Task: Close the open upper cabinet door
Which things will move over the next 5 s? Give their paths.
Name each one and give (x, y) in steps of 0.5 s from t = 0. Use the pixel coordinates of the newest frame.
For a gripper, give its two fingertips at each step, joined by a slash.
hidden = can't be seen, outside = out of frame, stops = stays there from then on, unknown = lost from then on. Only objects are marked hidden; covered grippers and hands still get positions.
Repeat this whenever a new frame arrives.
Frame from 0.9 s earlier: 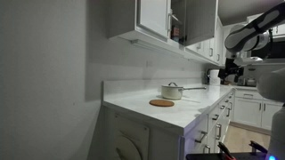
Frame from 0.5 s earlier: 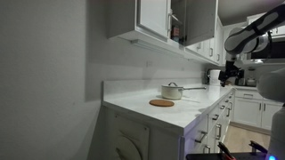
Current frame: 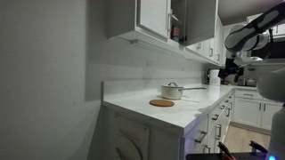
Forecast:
gripper: (235, 82)/(223, 84) (234, 72)/(222, 73) (229, 62)/(217, 63) (234, 56)/(221, 57) (238, 52)/(224, 53) (240, 50)/(227, 51) (242, 43)/(230, 45) (236, 33)/(225, 36) (232, 30)/(224, 32) (226, 30)/(224, 30) (220, 30)/(220, 30)

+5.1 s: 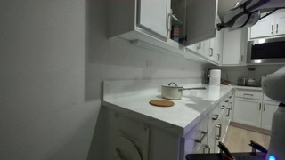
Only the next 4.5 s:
white cabinet door with metal handle: (201, 20) (201, 20) (197, 20) (189, 21) (184, 21) (181, 22) (180, 22) stops
gripper: (219, 30)/(219, 30) (219, 28)/(219, 28) (212, 32)/(211, 32) (201, 35)/(201, 35) (197, 39)/(196, 39) (197, 38)/(194, 38) (201, 40)/(194, 42) (208, 45)/(199, 47) (212, 44)/(202, 47) (212, 46)/(202, 48)

